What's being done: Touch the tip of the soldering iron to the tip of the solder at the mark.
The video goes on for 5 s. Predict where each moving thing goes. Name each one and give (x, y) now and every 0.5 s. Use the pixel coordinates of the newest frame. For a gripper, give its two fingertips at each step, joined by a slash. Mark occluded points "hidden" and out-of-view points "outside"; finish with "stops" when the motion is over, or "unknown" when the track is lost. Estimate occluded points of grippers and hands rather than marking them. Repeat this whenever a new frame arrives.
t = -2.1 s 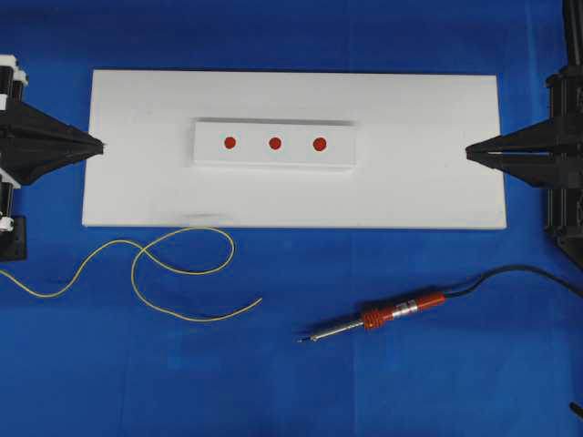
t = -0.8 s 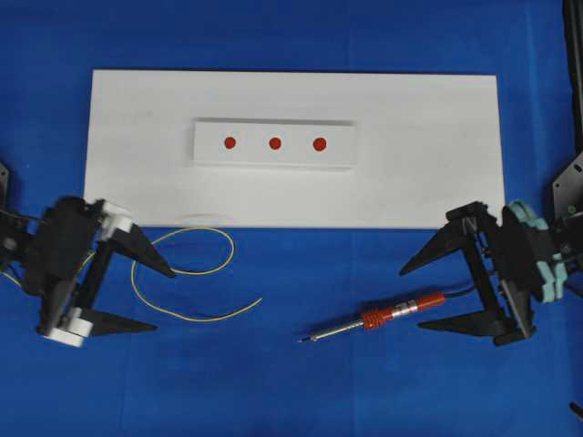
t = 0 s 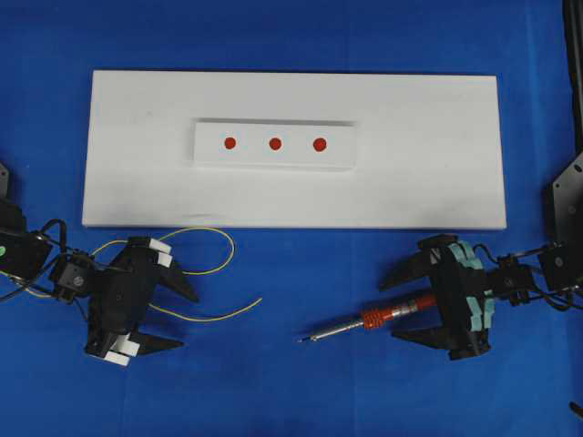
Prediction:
yellow solder wire: (143, 272) (143, 272) (143, 274) (139, 277) (134, 284) (128, 291) (129, 239) (132, 212) (131, 210) stops
red-handled soldering iron: (379, 317) (379, 317) (376, 314) (384, 314) (389, 302) (393, 289) (384, 222) (373, 151) (372, 146) (371, 145) (361, 145)
robot's left gripper: (195, 299)/(176, 349) (201, 312)/(189, 345) (197, 324)/(196, 329) (180, 334)/(178, 339) (162, 345)/(160, 351) (166, 336)/(164, 342) (191, 239)/(191, 245) (197, 171)/(198, 177) (196, 160)/(197, 165) (183, 166)/(184, 171) (180, 171)/(181, 176)
robot's right gripper: (396, 335)/(387, 287) (390, 330)/(384, 294) (388, 318)/(386, 310) (398, 322)/(396, 314) (404, 314)/(402, 306) (405, 297)/(403, 289) (393, 227)/(392, 219) (381, 161)/(382, 154) (380, 155)/(381, 147) stops

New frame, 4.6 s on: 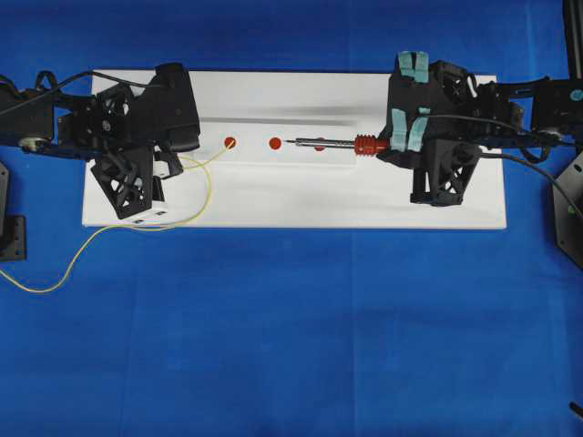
red-handled soldering iron: (371, 146) (358, 144) (345, 143) (317, 139) (309, 140) stops
robot's right gripper: (380, 155)/(381, 148) (379, 157)/(381, 149) (358, 153)/(359, 145) (320, 144)/(321, 137) (315, 146)/(316, 139) stops

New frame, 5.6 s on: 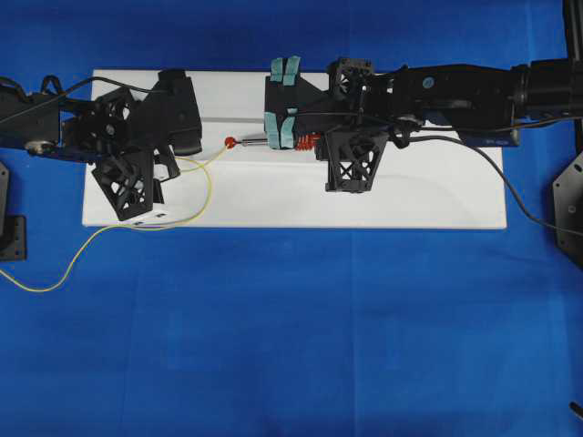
yellow solder wire: (126, 211) (121, 210) (115, 209) (110, 208) (121, 208) (132, 209) (138, 209) stops
red-handled soldering iron: (308, 141) (326, 141) (345, 142) (363, 142) (364, 141) (364, 141) (363, 141) (358, 144) (354, 146) stops
robot's left gripper: (180, 171)/(181, 176) (153, 166)/(154, 172) (144, 167)/(145, 172) (141, 167)/(142, 172) (156, 166)/(158, 171) (219, 166)/(221, 171) (229, 169)/(230, 175) stops
robot's right gripper: (316, 149)/(317, 141) (316, 148)/(317, 141) (323, 146)/(324, 139) (373, 151)/(375, 144) (375, 148)/(376, 141) (374, 149)/(376, 141) (373, 150)/(374, 143) (363, 154)/(364, 147) stops

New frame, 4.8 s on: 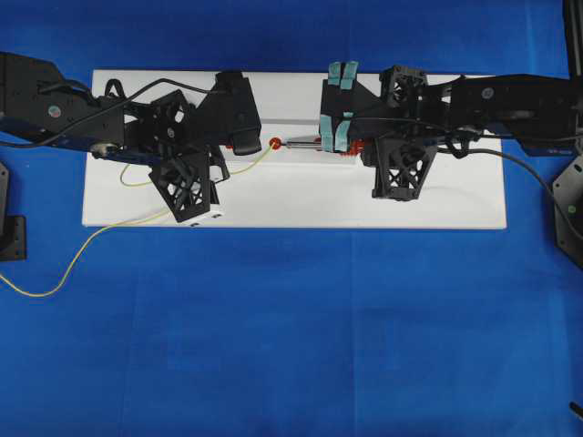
yellow solder wire: (138, 210) (138, 210) (138, 210) (137, 210) (130, 208) (121, 205) (120, 205) (130, 206) (157, 210) stops
red-handled soldering iron: (353, 147) (353, 147) (353, 147) (353, 147) (353, 147) (363, 145) (390, 142) (409, 143) (408, 144) (407, 145) (404, 150)
robot's left gripper: (230, 173)/(231, 178) (230, 173)/(231, 178) (230, 173)/(231, 178) (229, 173)/(230, 178) (207, 164)/(209, 169) (182, 163)/(183, 169) (180, 164)/(181, 169) (203, 166)/(204, 172) (270, 176)/(271, 181) (273, 177)/(274, 181) (276, 173)/(277, 178)
robot's right gripper: (362, 155)/(364, 147) (362, 155)/(364, 147) (362, 155)/(364, 148) (362, 155)/(364, 147) (363, 155)/(364, 147) (364, 154)/(365, 147) (412, 153)/(414, 146) (418, 154)/(420, 146) (418, 154)/(420, 146) (418, 155)/(420, 148) (414, 160)/(416, 153)

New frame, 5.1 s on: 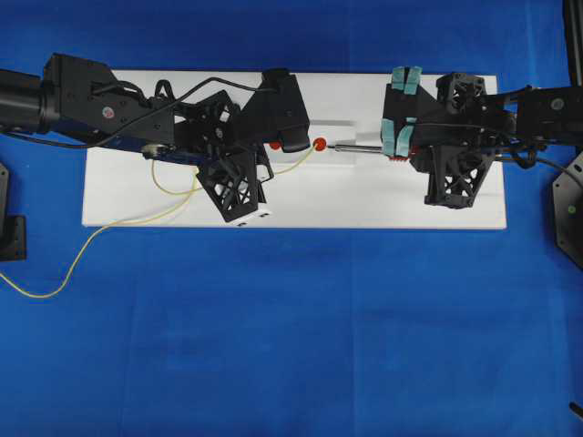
yellow solder wire: (159, 209) (160, 209) (161, 209) (161, 209) (161, 209) (161, 209) (161, 209) (151, 207) (137, 207) (125, 204) (120, 210)
red-handled soldering iron: (404, 151) (401, 150) (401, 150) (401, 150) (400, 150) (400, 150) (399, 150) (399, 150) (398, 149) (424, 138) (422, 153)
robot's left gripper: (275, 173)/(276, 178) (276, 172)/(277, 177) (278, 172)/(280, 177) (278, 172)/(279, 177) (278, 172)/(279, 177) (278, 173)/(279, 178) (278, 174)/(279, 179) (256, 163)/(257, 168) (224, 162)/(225, 167) (196, 157)/(197, 163) (185, 166)/(186, 171)
robot's right gripper: (413, 160)/(415, 153) (411, 160)/(412, 153) (411, 160)/(412, 153) (410, 160)/(412, 153) (411, 160)/(412, 153) (409, 160)/(411, 153) (409, 160)/(411, 153) (409, 160)/(411, 153) (407, 159)/(409, 152) (432, 149)/(434, 141) (428, 152)/(430, 144)

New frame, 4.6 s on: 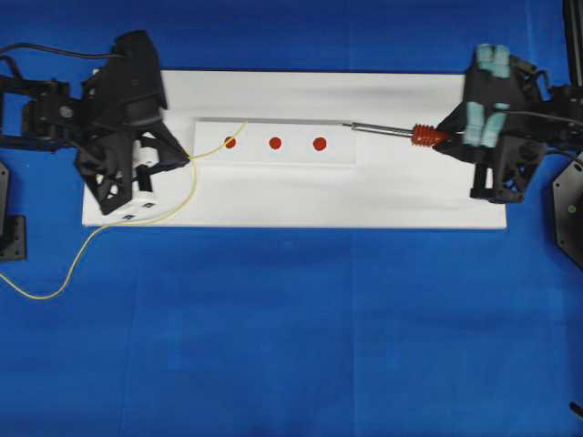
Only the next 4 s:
yellow solder wire: (123, 203) (119, 212) (126, 275) (128, 278) stops
red-handled soldering iron: (430, 136) (420, 157) (389, 268) (364, 313) stops
robot's left gripper: (189, 157)/(190, 162) (183, 188)/(184, 194) (162, 313)/(159, 319) (172, 330)/(170, 335) (176, 314)/(159, 359) (172, 306)/(150, 362) (123, 186)/(104, 253) (62, 161)/(47, 225) (64, 169)/(50, 229)
robot's right gripper: (437, 147)/(439, 139) (421, 173)/(422, 165) (397, 277)/(396, 269) (371, 318)/(370, 310) (371, 331)/(369, 307) (380, 345)/(368, 286) (441, 194)/(442, 124) (500, 196)/(500, 134) (475, 217)/(472, 159)

